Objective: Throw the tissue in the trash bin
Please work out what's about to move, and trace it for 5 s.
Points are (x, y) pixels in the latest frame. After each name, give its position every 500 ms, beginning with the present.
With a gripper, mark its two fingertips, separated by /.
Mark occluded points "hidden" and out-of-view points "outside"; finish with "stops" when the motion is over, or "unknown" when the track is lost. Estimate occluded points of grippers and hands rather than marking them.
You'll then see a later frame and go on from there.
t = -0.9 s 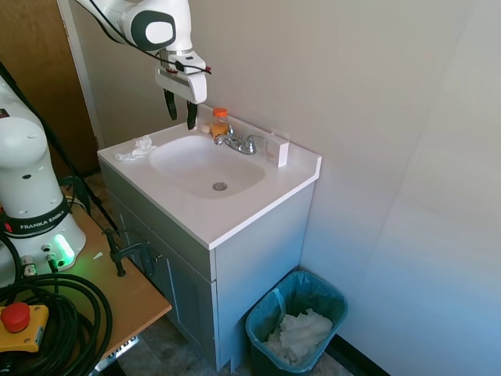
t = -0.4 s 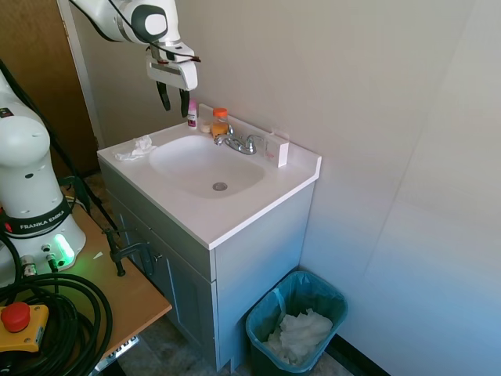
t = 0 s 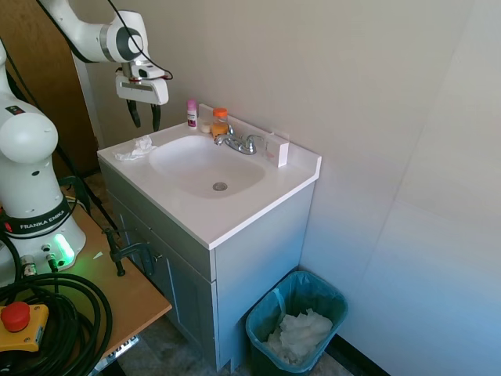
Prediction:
crumpled white tissue: (137, 150) (137, 150) (137, 150) (137, 149) (139, 146) (198, 124) (258, 103) (311, 172) (317, 218) (317, 251) (310, 269)
white gripper with black fingers: (139, 127)/(156, 131) (128, 143)/(145, 147) (132, 150)/(146, 154) (135, 148)/(145, 152) (139, 145)/(142, 148) (197, 124)/(199, 127) (254, 103)/(256, 107) (306, 172)/(307, 175) (312, 216)/(312, 219) (314, 246)/(313, 250) (319, 242)/(315, 250)

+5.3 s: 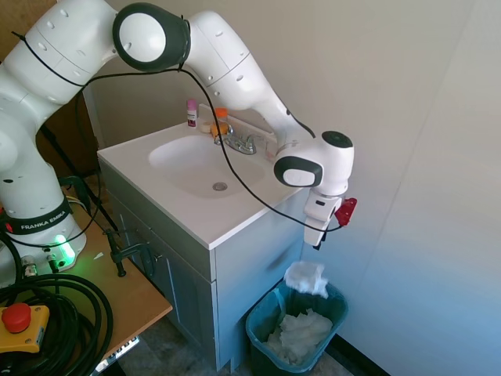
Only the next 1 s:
crumpled white tissue: (306, 279) (295, 306) (284, 333)
white gripper with black fingers: (323, 240)/(317, 250) (296, 205)/(292, 216) (268, 170)/(266, 183)

